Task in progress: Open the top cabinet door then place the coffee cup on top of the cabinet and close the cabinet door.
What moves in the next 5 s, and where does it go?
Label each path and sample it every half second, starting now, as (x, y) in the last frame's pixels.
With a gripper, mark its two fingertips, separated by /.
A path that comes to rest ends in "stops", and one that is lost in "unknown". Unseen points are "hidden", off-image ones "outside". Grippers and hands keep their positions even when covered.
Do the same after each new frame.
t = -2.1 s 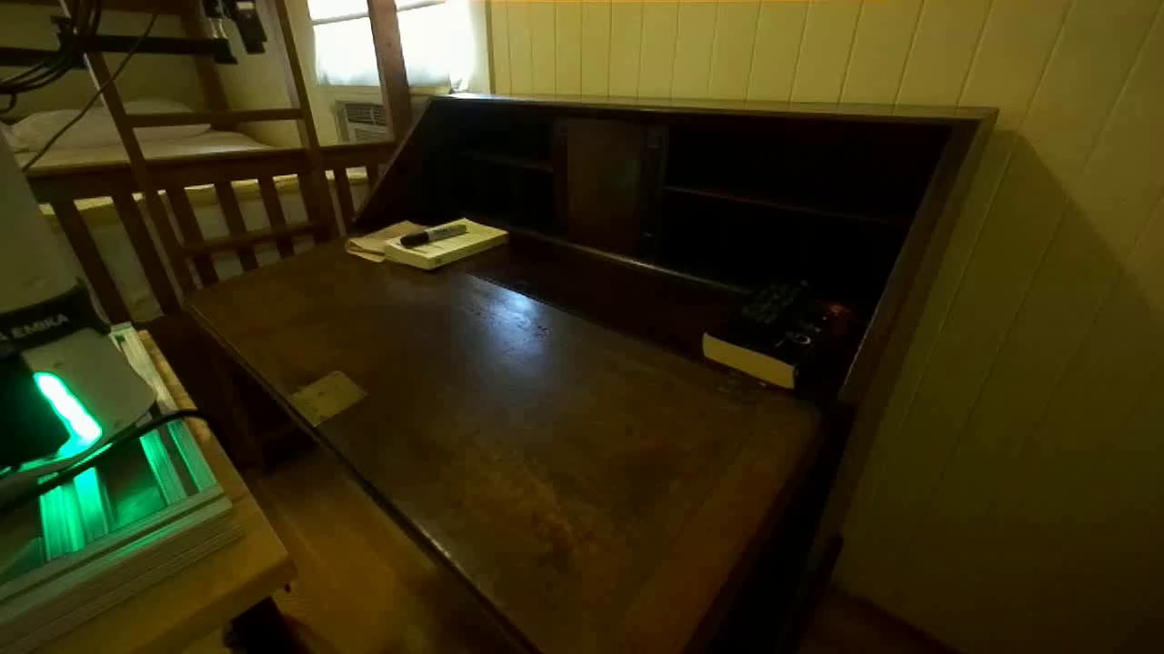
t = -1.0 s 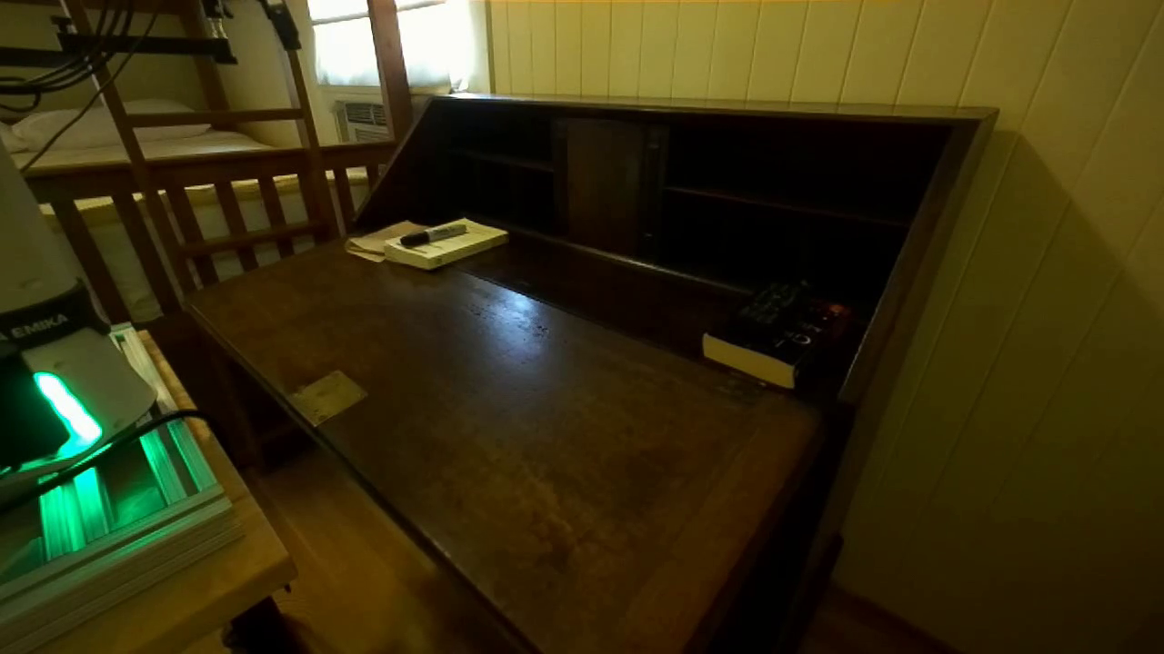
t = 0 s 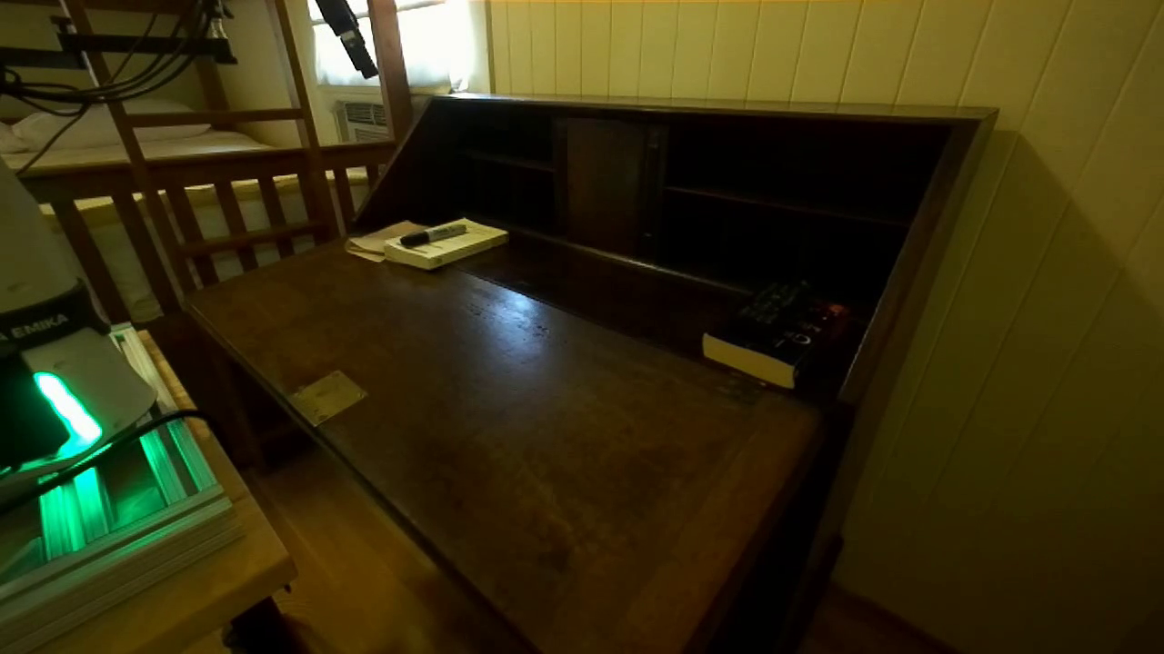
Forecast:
gripper: (368, 67)/(375, 75) (375, 67)/(383, 75) (442, 96)/(438, 98) (504, 111)/(494, 113) (526, 134)/(516, 135) (529, 136)/(520, 137) (532, 151)/(528, 150) (543, 161)/(539, 155) (548, 168)/(546, 158) (557, 164)/(555, 151) (559, 166)/(557, 151)

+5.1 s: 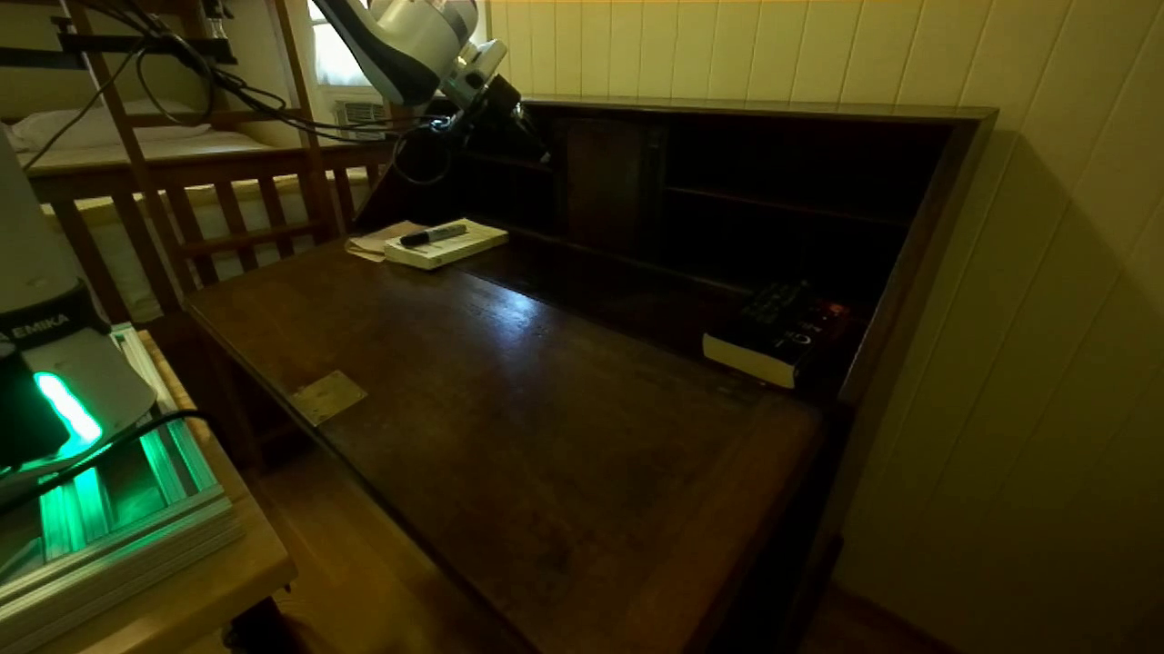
gripper: (559, 167)/(558, 152) (564, 169)/(563, 152) (567, 174)/(566, 157) (572, 177)/(572, 162) (565, 179)/(567, 170) (559, 172)/(564, 168) (560, 178)/(568, 179) (560, 161)/(574, 169) (569, 152)/(586, 162) (551, 143)/(566, 151) (544, 148)/(558, 150)

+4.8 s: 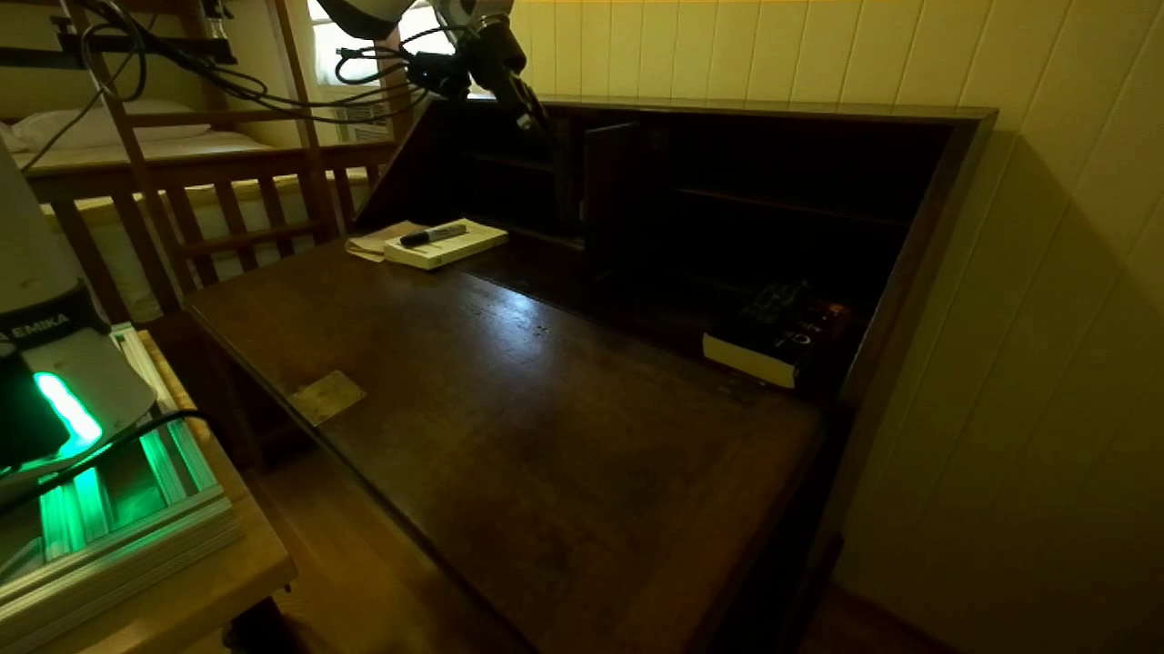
gripper: (542, 143)/(556, 148) (551, 166)/(564, 161) (571, 195)/(586, 178) (591, 200)/(605, 176) (599, 201)/(610, 171) (596, 205)/(606, 173) (598, 206)/(604, 182) (595, 207)/(603, 177) (597, 207)/(606, 173) (600, 212)/(608, 183) (601, 209)/(608, 186)

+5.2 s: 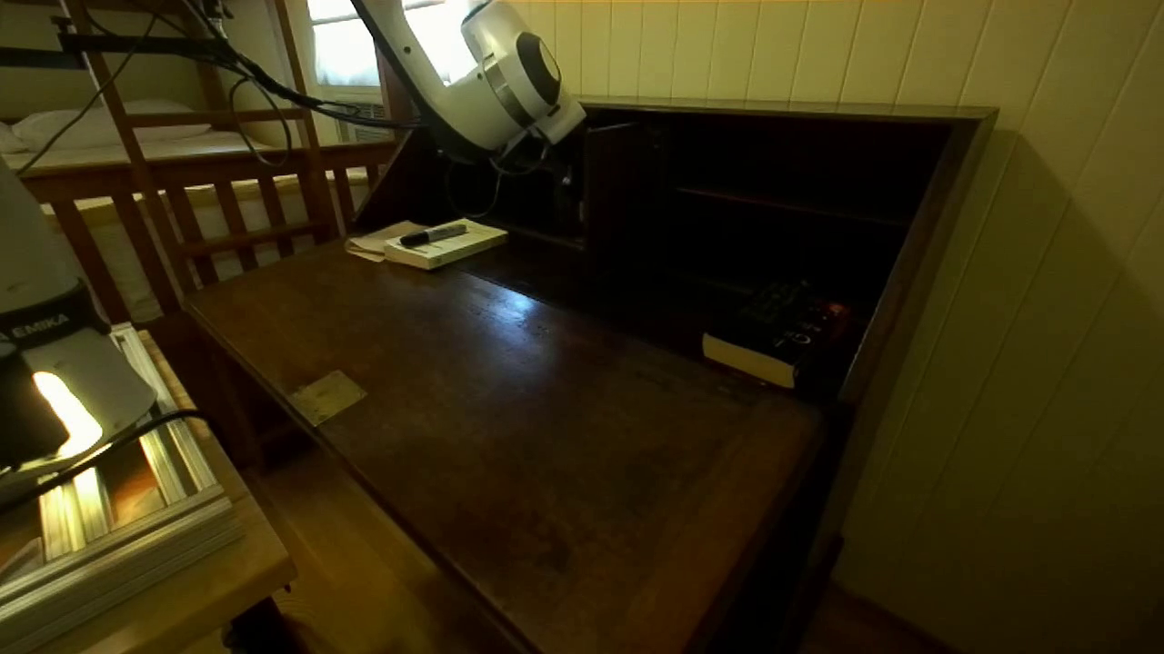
dotted paper coffee cup: hidden hidden (598, 211) (592, 214) (580, 219) (561, 211) (536, 214) (513, 216) (498, 216) (494, 209) (503, 186)
gripper: (601, 206)/(607, 186) (604, 191)/(605, 188) (597, 191)/(598, 188) (579, 203)/(580, 201) (572, 192)/(573, 191) (552, 184)/(553, 183) (528, 187)/(529, 185) (504, 190)/(505, 189) (490, 184)/(490, 183) (484, 189)/(485, 188) (488, 178)/(488, 176)

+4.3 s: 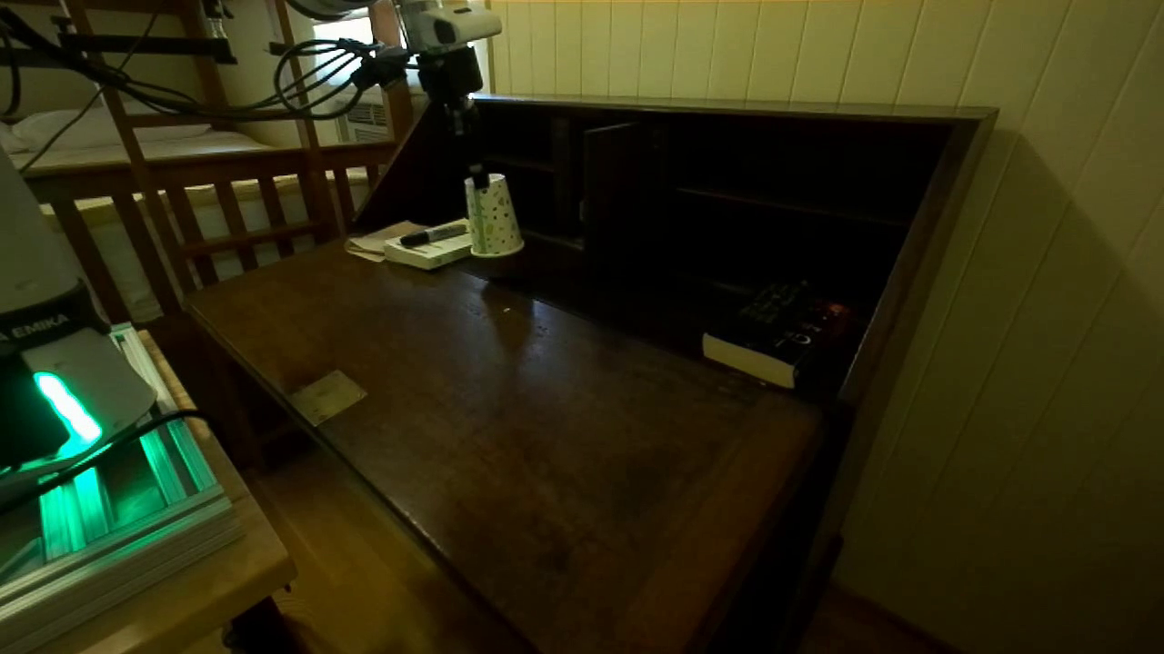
dotted paper coffee cup: (491, 216) (500, 194) (509, 171) (526, 135) (557, 85) (587, 61) (600, 51) (605, 42) (612, 38) (621, 46) (631, 54)
gripper: (485, 186)/(485, 185) (486, 184)/(487, 182) (490, 160)/(491, 159) (514, 103)/(514, 102) (542, 47)/(542, 45) (576, 28)/(576, 27) (594, 20)/(594, 18) (595, 19)/(595, 18) outside (616, 2)/(615, 1) (631, 16)/(630, 15)

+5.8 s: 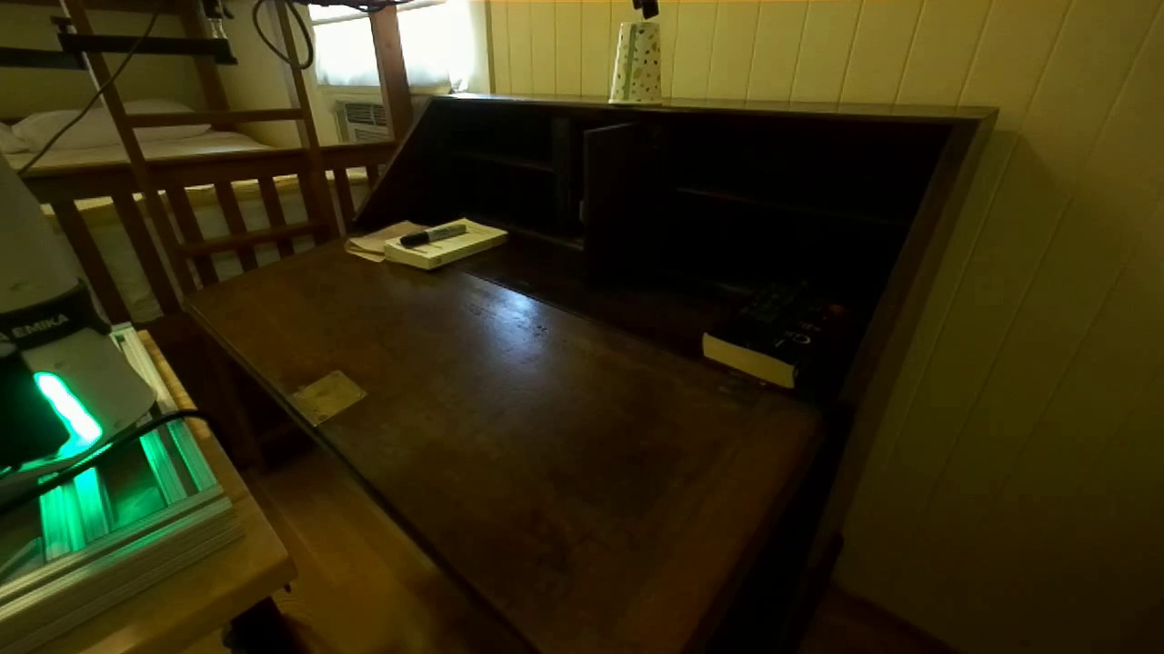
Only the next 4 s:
gripper: (652, 15)/(643, 7) outside (624, 2)/outside (611, 54)/(579, 47) (616, 109)/(580, 102) (607, 140)/(571, 130) (577, 137)/(545, 115) (548, 124)/(516, 95) (554, 108)/(523, 85)

